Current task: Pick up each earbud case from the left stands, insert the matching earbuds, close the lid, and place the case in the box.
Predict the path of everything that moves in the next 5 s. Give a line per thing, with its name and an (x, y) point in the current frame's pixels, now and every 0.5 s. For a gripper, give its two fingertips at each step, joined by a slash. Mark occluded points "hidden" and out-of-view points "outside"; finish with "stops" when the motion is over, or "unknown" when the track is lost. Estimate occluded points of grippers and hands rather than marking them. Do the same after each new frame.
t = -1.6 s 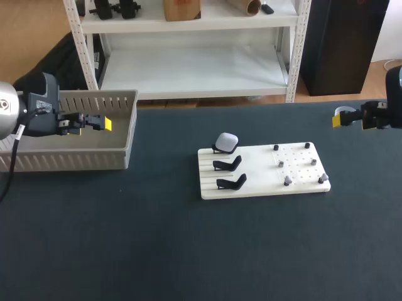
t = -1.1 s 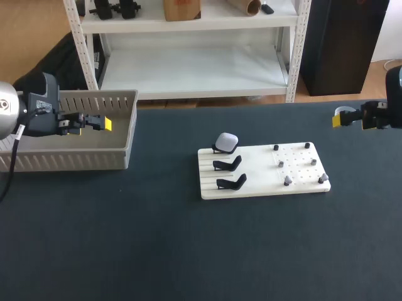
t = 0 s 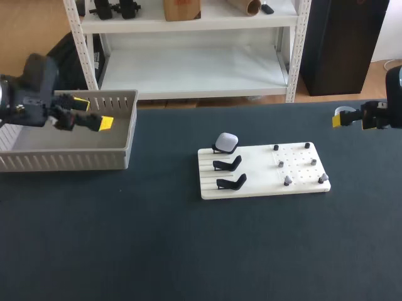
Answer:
lavender earbud case: (227, 142) (227, 142) (227, 142) (227, 142) (227, 142) (227, 142) (227, 142) (227, 142) (227, 142) (227, 139) (227, 130)
robot's left gripper: (88, 107)/(110, 122) (110, 109)/(113, 138) (155, 111)/(156, 140) (189, 123)/(190, 149) (213, 129)/(218, 152) (215, 129)/(220, 152) (213, 132)/(218, 152) (217, 137)/(221, 150) (223, 138)/(225, 150) (226, 141)/(227, 149) (226, 140)/(227, 146)

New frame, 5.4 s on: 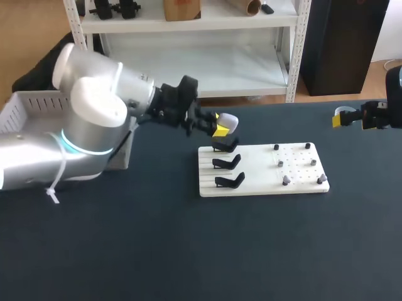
lavender earbud case: (227, 124) (233, 117) (239, 112) (241, 116) (244, 120) (244, 123) (242, 123) (242, 122) (243, 121) (232, 116) (219, 116)
robot's left gripper: (226, 127)/(227, 132) (229, 120)/(230, 126) (238, 113)/(240, 119) (241, 117)/(242, 124) (244, 121)/(245, 128) (244, 125)/(245, 131) (240, 125)/(242, 131) (245, 125)/(246, 132) (244, 128)/(245, 134) (234, 118)/(235, 124) (219, 119)/(221, 126)
robot's right gripper: (336, 123)/(363, 126) (316, 122)/(344, 125) (270, 133)/(298, 133) (254, 131)/(282, 131) (252, 127)/(280, 128) (255, 124)/(282, 124) (253, 123)/(281, 123) (252, 128)/(279, 128) (256, 121)/(283, 121) (278, 145)/(307, 137) (301, 176)/(334, 166)

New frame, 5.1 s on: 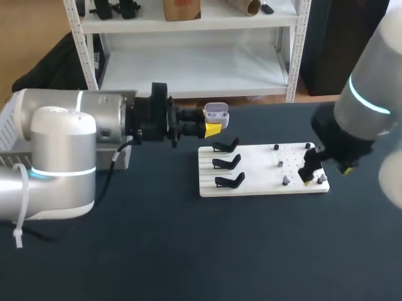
lavender earbud: (323, 178) (323, 178) (323, 178) (323, 178) (323, 178) (323, 178) (323, 178) (323, 178) (323, 178) (325, 177) (314, 161)
robot's right gripper: (306, 182)/(340, 171) (311, 189)/(345, 177) (315, 186)/(333, 181) (319, 185)/(334, 181) (318, 183)/(331, 179) (321, 183)/(328, 181) (321, 185)/(332, 182) (318, 183)/(329, 181) (319, 184)/(332, 182) (323, 182)/(329, 180) (319, 163)/(325, 161)

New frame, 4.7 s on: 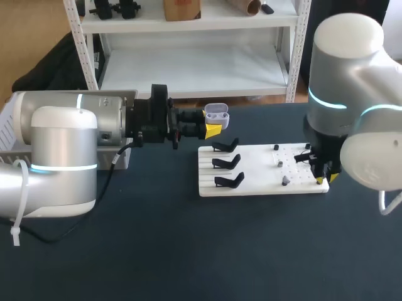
lavender earbud: (325, 177) (306, 151) (292, 134) (281, 130) (266, 122) (261, 115) hidden hidden (215, 110) (216, 111) (216, 113)
robot's right gripper: (323, 180)/(329, 179) (305, 151)/(312, 149) (288, 137)/(295, 134) (280, 127)/(287, 125) (265, 124)/(273, 125) (261, 115)/(268, 116) (252, 112)/(258, 114) (232, 109)/(236, 114) (217, 103)/(220, 108) (221, 109)/(225, 113) (221, 111)/(224, 116)

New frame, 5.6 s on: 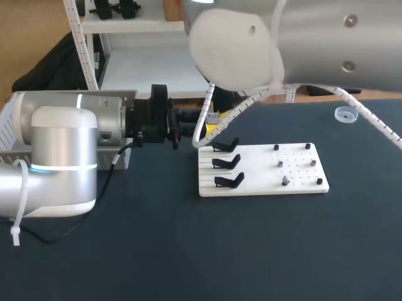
robot's right gripper: (219, 113)/(223, 118) (219, 116)/(222, 120) (216, 114)/(223, 122) (213, 110)/(224, 120) (222, 123)/(254, 135) (229, 136)/(275, 139) (247, 139)/(290, 150) (283, 171)/(326, 183) (284, 174)/(327, 185) (279, 173)/(319, 189) (271, 171)/(308, 189)

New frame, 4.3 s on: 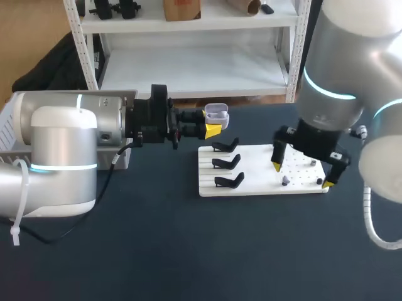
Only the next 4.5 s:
lavender earbud: (286, 180) (286, 180) (286, 180) (286, 180) (286, 180) (286, 180) (286, 179) (286, 179) (284, 167) (268, 140)
robot's right gripper: (283, 170)/(324, 185) (272, 170)/(310, 187) (276, 179)/(303, 192) (278, 182)/(294, 189) (279, 180)/(295, 186) (280, 181)/(291, 185) (282, 180)/(292, 184) (284, 179)/(290, 182) (284, 170)/(291, 172) (268, 147)/(275, 146)

